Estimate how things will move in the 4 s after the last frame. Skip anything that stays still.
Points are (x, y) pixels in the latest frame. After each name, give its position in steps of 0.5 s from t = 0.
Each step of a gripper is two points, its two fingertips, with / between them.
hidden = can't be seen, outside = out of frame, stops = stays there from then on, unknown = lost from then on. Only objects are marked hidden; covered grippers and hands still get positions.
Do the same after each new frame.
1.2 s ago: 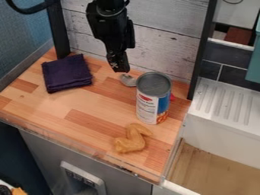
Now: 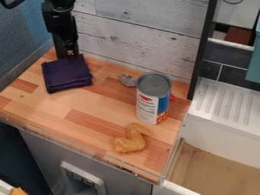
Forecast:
purple folded cloth: (67, 73) (67, 73) (67, 73) (70, 84) (74, 94) (81, 108) (87, 117) stops
black robot gripper: (71, 60)/(75, 58) (67, 69)/(70, 66) (63, 77)/(65, 74) (66, 89)/(68, 86) (69, 101)/(71, 97) (75, 120)/(77, 115) (82, 131)/(85, 126) (85, 121)/(89, 117) (82, 104)/(88, 102)

